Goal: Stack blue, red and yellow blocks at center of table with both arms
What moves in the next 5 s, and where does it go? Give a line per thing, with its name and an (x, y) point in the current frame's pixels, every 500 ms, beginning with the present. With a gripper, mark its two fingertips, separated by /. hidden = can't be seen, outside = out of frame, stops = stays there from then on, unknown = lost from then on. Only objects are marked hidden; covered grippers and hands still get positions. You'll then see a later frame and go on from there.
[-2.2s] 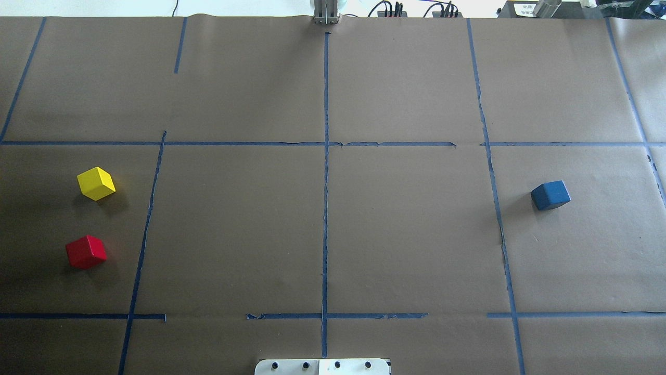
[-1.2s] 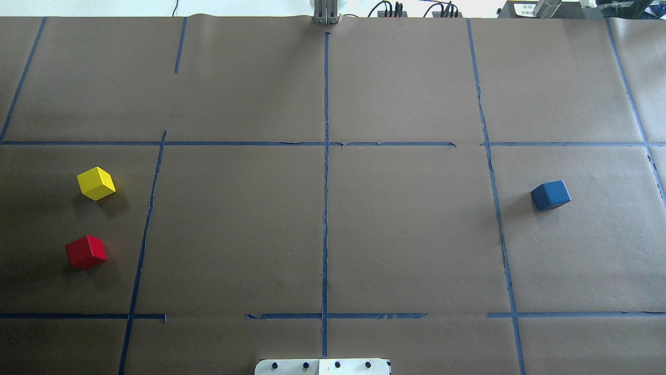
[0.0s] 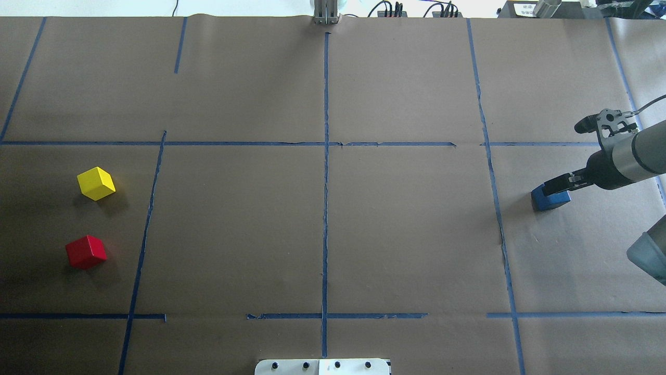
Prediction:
blue block: (551, 196) (551, 197) (552, 198) (553, 199) (484, 182) (415, 164) (361, 155) (338, 164) (323, 170) stops
robot's right gripper: (543, 192)/(577, 184) (538, 201)/(572, 193) (527, 201)/(556, 194) (534, 201)/(554, 196) (488, 171)/(509, 167) (397, 152)/(420, 150) (323, 156)/(345, 156) (312, 167)/(334, 168) (311, 170)/(334, 171) (303, 160)/(340, 161) (340, 109)/(378, 113)

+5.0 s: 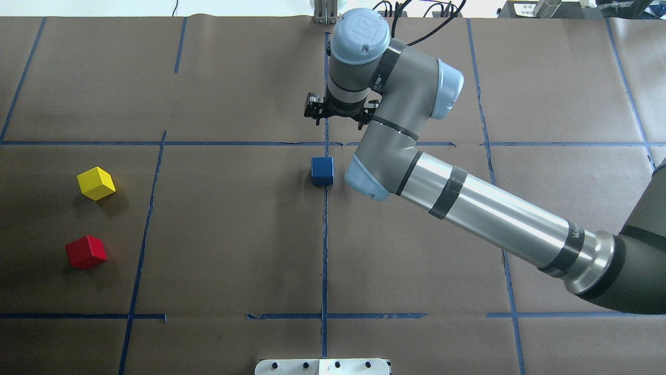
robot's left gripper: outside outside outside outside outside outside (0, 165)/(33, 175) (36, 212)/(70, 224) (51, 220)/(76, 246) (57, 218)/(74, 251) (59, 220)/(75, 253)
robot's right gripper: (344, 107)/(382, 111) (467, 90)/(505, 88) (618, 116)/(656, 102) outside outside outside stops

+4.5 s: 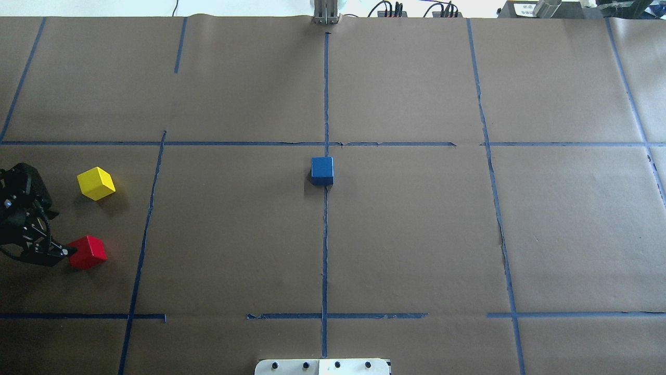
red block: (86, 252) (86, 252) (86, 252) (86, 252) (87, 251) (87, 249) (87, 247) (126, 228) (165, 209) (235, 194) (324, 181)
robot's left gripper: (57, 218)/(74, 252) (59, 220)/(75, 253) (63, 221)/(79, 253) (66, 227)/(81, 259) (75, 233)/(89, 265) (77, 235)/(91, 266) (86, 242)/(94, 260) (98, 237)/(112, 251) (149, 213)/(169, 220) (234, 199)/(258, 202) (314, 185)/(338, 186)

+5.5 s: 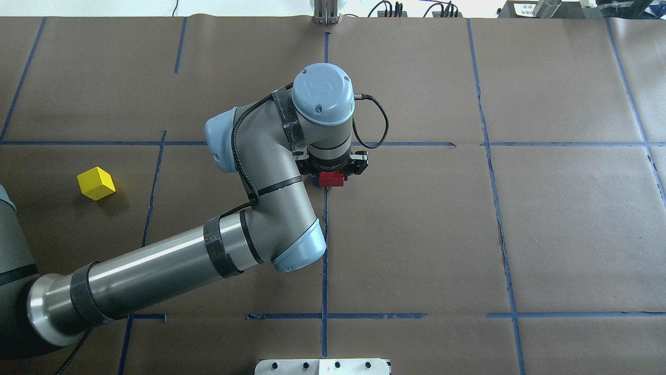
red block: (331, 173) (329, 168) (326, 163) stops
robot's left gripper: (321, 177)/(345, 177) (315, 166)/(339, 166) (312, 164)/(335, 163) (314, 164)/(336, 163) (314, 165)/(336, 164) (313, 167)/(335, 166) (313, 168)/(335, 167) (313, 168)/(335, 168) (312, 169)/(335, 168) (311, 168)/(336, 168) (309, 164)/(341, 163)

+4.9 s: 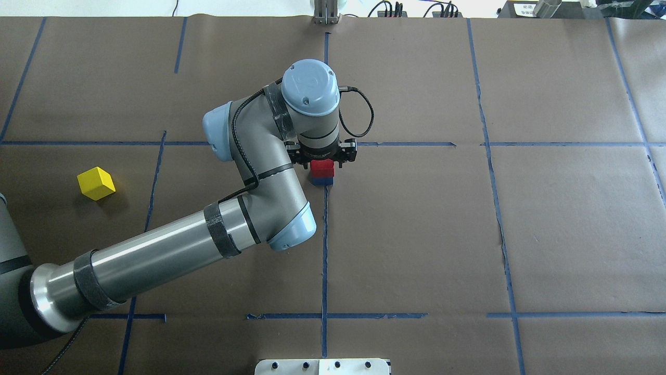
yellow block: (96, 183) (96, 183) (96, 183) (96, 183) (96, 183) (96, 183) (96, 183) (96, 183) (94, 183) (111, 176) (139, 165)
robot's left gripper: (309, 167)/(339, 166) (299, 151)/(340, 147) (207, 142)/(247, 142) (100, 137)/(139, 143) (51, 161)/(94, 156) (62, 180)/(104, 170) (73, 192)/(114, 183) (74, 195)/(113, 187) (76, 196)/(112, 188) (88, 194)/(111, 190) (116, 176)/(139, 172)

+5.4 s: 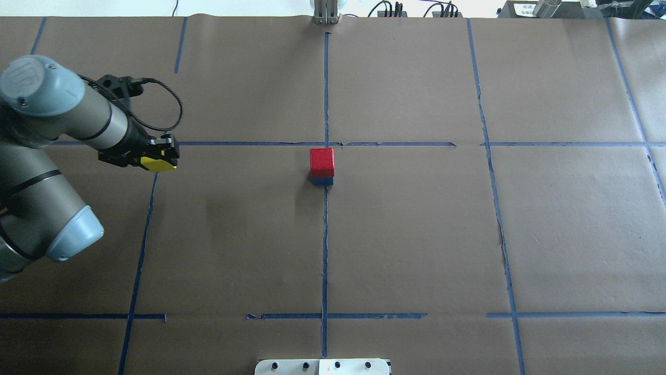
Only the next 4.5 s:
yellow block: (158, 157) (212, 153) (265, 150) (319, 146) (319, 149) stops
robot's left gripper: (181, 165)/(206, 162) (269, 147)/(294, 146) (304, 151)/(329, 151) (308, 155)/(333, 156) (308, 158)/(333, 159) (309, 162)/(334, 162) (310, 163)/(334, 163) (311, 161)/(336, 162) (307, 157)/(339, 157) (288, 134)/(332, 133)

